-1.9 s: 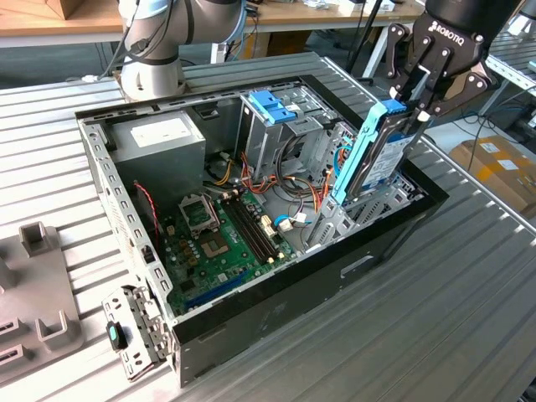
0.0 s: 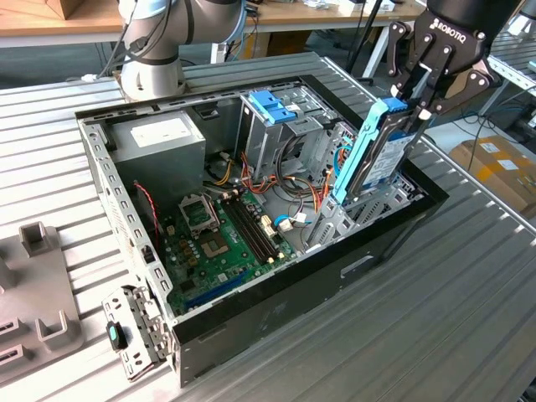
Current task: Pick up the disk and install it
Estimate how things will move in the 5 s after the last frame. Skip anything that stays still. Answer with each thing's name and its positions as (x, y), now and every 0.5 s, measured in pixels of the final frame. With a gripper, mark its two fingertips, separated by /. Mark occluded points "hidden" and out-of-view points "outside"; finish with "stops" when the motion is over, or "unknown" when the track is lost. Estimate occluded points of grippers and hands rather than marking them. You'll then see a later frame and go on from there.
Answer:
hard disk in blue caddy: (384, 147) (384, 147) (384, 147) (384, 147) (384, 147) (384, 147) (383, 147) (382, 149) (380, 154) (376, 160) (373, 166)
gripper: (396, 117)/(410, 129) (397, 116)/(411, 128) (396, 116)/(411, 128) (396, 116)/(411, 128) (396, 116)/(411, 127) (396, 116)/(411, 127) (396, 116)/(410, 128) (395, 117)/(409, 129) (393, 121)/(407, 132) (389, 128)/(402, 140) (385, 134)/(398, 146)

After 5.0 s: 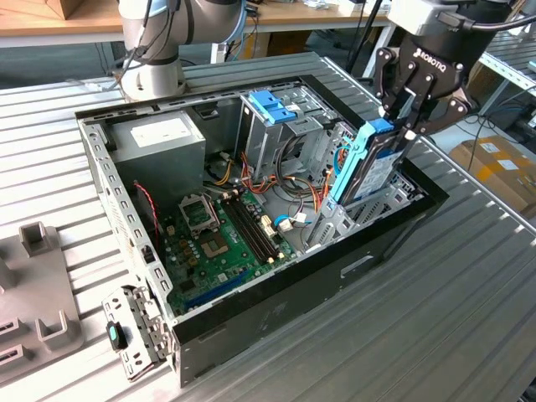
hard disk in blue caddy: (373, 166) (369, 172) (366, 178) (363, 184) (359, 189) (356, 194) (353, 199) (351, 203) (349, 207) (346, 211) (345, 214)
gripper: (385, 134)/(398, 146) (381, 142)/(394, 153) (377, 148)/(390, 160) (374, 154)/(386, 165) (369, 161)/(381, 172) (366, 166)/(378, 178) (363, 172)/(374, 183) (361, 176)/(372, 187) stops

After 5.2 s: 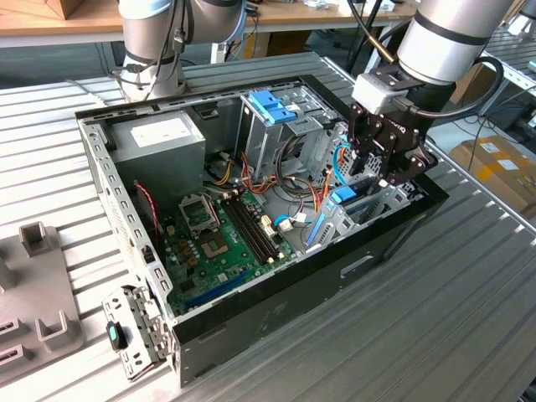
gripper: (358, 173)/(375, 190) (358, 173)/(375, 190) (359, 171)/(376, 189) (361, 167)/(379, 185) (363, 164)/(381, 181) (364, 162)/(382, 180) stops

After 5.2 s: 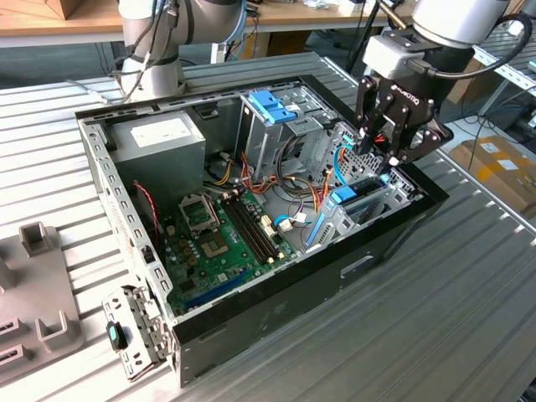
gripper: (364, 156)/(382, 173) (364, 149)/(383, 166) (359, 144)/(377, 161) (355, 140)/(373, 157) (351, 136)/(368, 152) (347, 133)/(364, 149) (345, 132)/(362, 148) (349, 131)/(365, 147) stops

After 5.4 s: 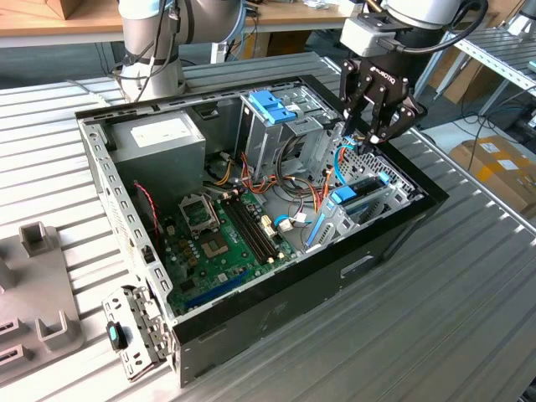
gripper: (350, 134)/(367, 150) (351, 135)/(365, 149) (354, 139)/(362, 146) (354, 140)/(362, 147) (353, 141)/(361, 148) stops

